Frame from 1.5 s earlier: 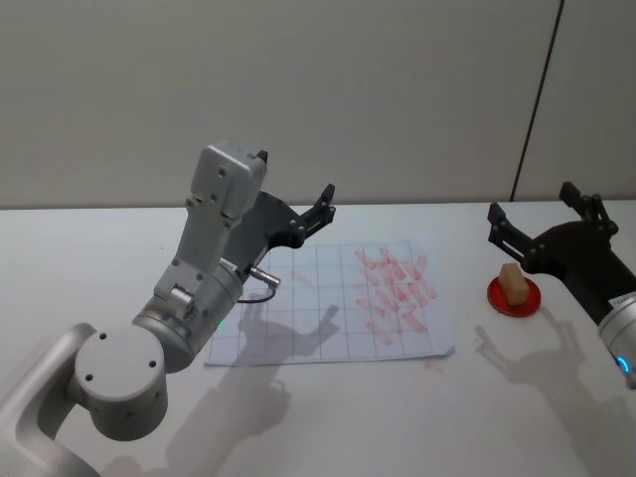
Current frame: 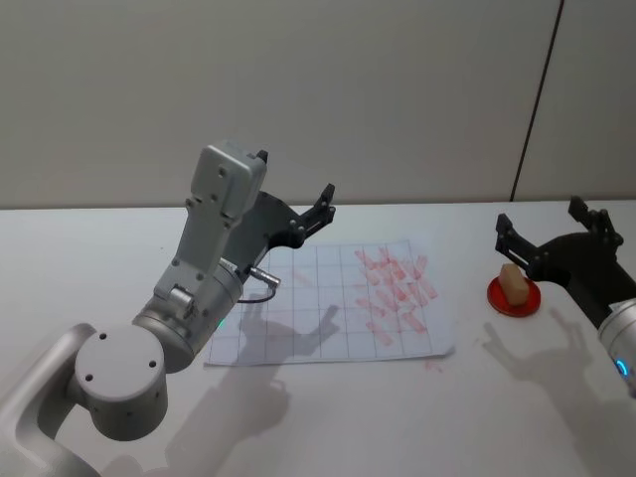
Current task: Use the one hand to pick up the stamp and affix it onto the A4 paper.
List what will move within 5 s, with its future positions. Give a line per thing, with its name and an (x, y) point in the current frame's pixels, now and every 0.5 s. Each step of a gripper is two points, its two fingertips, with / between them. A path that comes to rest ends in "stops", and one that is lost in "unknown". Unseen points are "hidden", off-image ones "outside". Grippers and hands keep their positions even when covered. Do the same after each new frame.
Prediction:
wooden stamp: (513, 284) (513, 284) (513, 284) (513, 284) (513, 284) (510, 286) (514, 290) (507, 267) (497, 233) (462, 241) (438, 272)
robot's right gripper: (501, 224)/(568, 207) (516, 246)/(581, 234) (506, 263)/(567, 250) (490, 285)/(539, 273) (495, 286)/(516, 280) (500, 289)/(513, 285) (503, 295)/(516, 292) (498, 284)/(511, 281) (485, 233)/(499, 230) (446, 241)/(459, 237) (423, 284)/(436, 279)

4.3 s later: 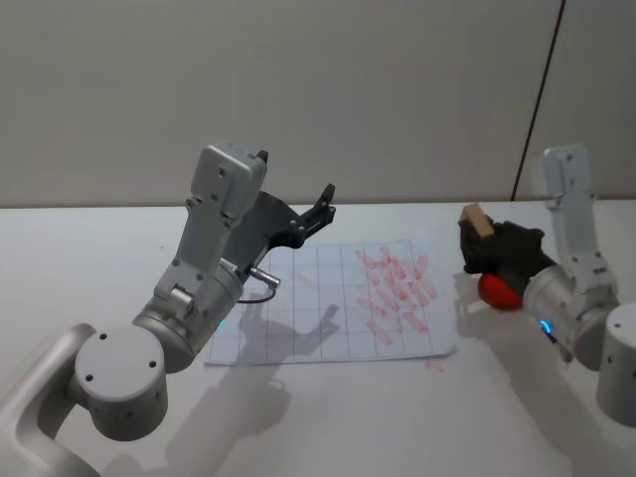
wooden stamp: (478, 226) (439, 264) (436, 283) (433, 301) (432, 312) (432, 311) (433, 278) (465, 252) (503, 245) (525, 261) (520, 272)
robot's right gripper: (465, 228)/(478, 224) (428, 269)/(441, 264) (423, 299)/(436, 293) (422, 315)/(435, 309) (422, 321)/(434, 316) (423, 322)/(435, 317) (422, 286)/(434, 281) (446, 242)/(459, 239) (498, 246)/(512, 243) (517, 264)/(530, 262) (510, 272)/(525, 269)

